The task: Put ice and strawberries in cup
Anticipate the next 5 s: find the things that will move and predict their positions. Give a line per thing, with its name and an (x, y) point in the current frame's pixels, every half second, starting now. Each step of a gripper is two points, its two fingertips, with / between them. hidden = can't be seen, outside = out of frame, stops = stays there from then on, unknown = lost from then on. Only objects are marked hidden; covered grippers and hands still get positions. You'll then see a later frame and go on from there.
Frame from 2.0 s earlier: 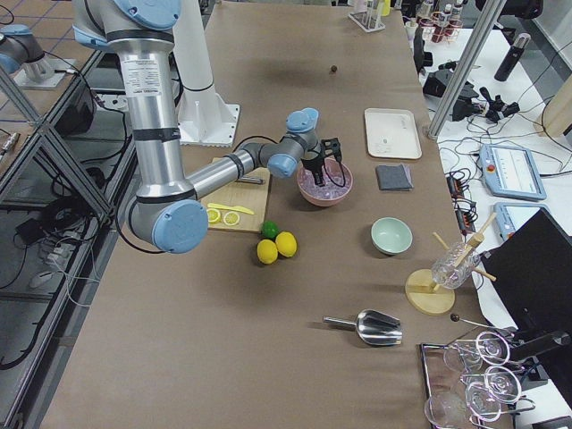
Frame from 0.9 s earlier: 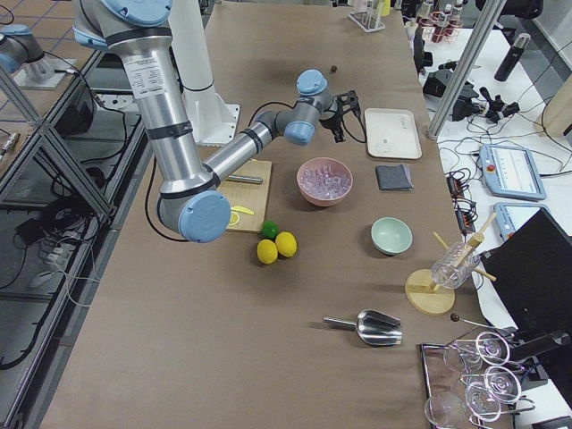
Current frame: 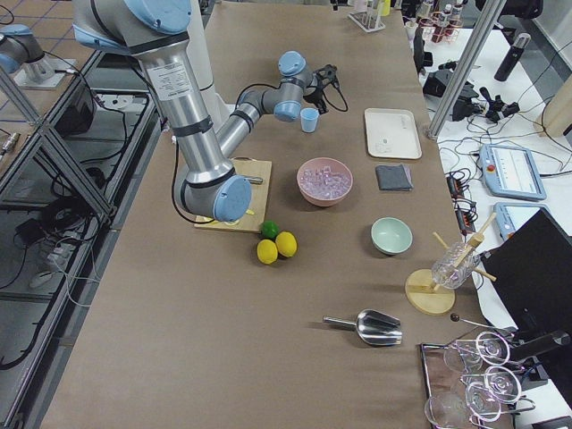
robot's left gripper: (339, 2)/(336, 10) (338, 3)/(335, 11) (338, 3)/(335, 12) (338, 4)/(335, 12) (338, 3)/(334, 12) (338, 4)/(335, 12) (339, 7)/(335, 15) (339, 10)/(335, 18) (343, 25)/(337, 33) (345, 35)/(339, 42) (346, 41)/(340, 50)
robot's right gripper: (325, 108)/(327, 112) (318, 100)/(320, 105) (319, 100)/(321, 104) (318, 105)/(320, 109) (314, 103)/(317, 108) (310, 98)/(318, 113) (324, 107)/(332, 124) (341, 124)/(350, 144) (341, 167)/(349, 192) (333, 213)/(342, 241) (330, 224)/(339, 254)

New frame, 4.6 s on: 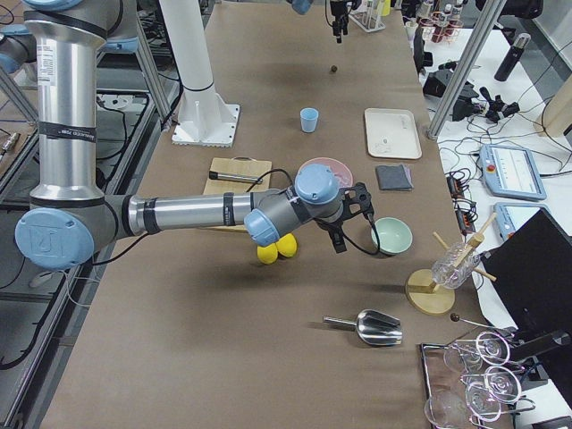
small dark strawberry: (333, 69) (333, 69) (333, 69) (333, 69) (333, 69) (334, 69) (334, 69) (337, 68) (340, 66) (331, 77) (318, 92)
robot's left gripper: (345, 36)/(339, 44) (346, 42)/(341, 50) (348, 51)/(343, 59) (343, 58)/(339, 66) (339, 63)/(334, 71) (338, 64)/(333, 72) (337, 67)/(334, 71) (340, 67)/(338, 70) (344, 65)/(342, 68) (333, 77)/(330, 79) (320, 93)/(317, 94)
robot's right gripper: (332, 216)/(341, 245) (330, 225)/(339, 254) (330, 230)/(339, 259) (331, 231)/(340, 260) (333, 233)/(342, 262) (332, 234)/(341, 263) (331, 234)/(340, 263) (329, 236)/(338, 265) (323, 241)/(332, 270) stops

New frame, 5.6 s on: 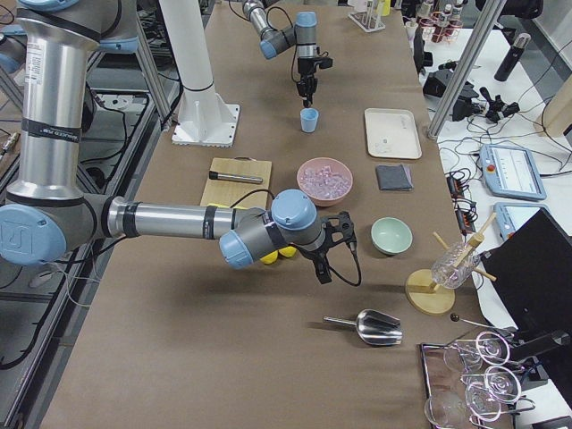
robot's left gripper: (310, 106)/(306, 107) (310, 111)/(306, 113) (317, 107)/(314, 109) (316, 107)/(312, 109) (317, 97)/(307, 102) (331, 82)/(323, 87) (343, 61)/(335, 66) (345, 47)/(337, 52) (344, 33)/(338, 37) (341, 23)/(336, 27) (337, 13)/(331, 18)

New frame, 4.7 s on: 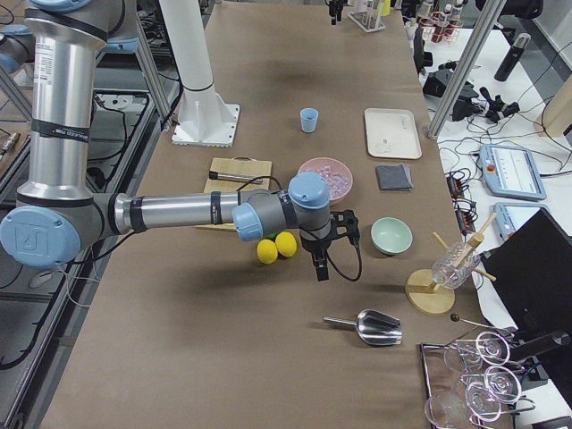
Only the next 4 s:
robot's left gripper: (339, 21)/(333, 25) (335, 9)/(329, 15) (328, 5)/(323, 11) (326, 1)/(322, 8) (326, 0)/(322, 7) outside/(323, 5) stops

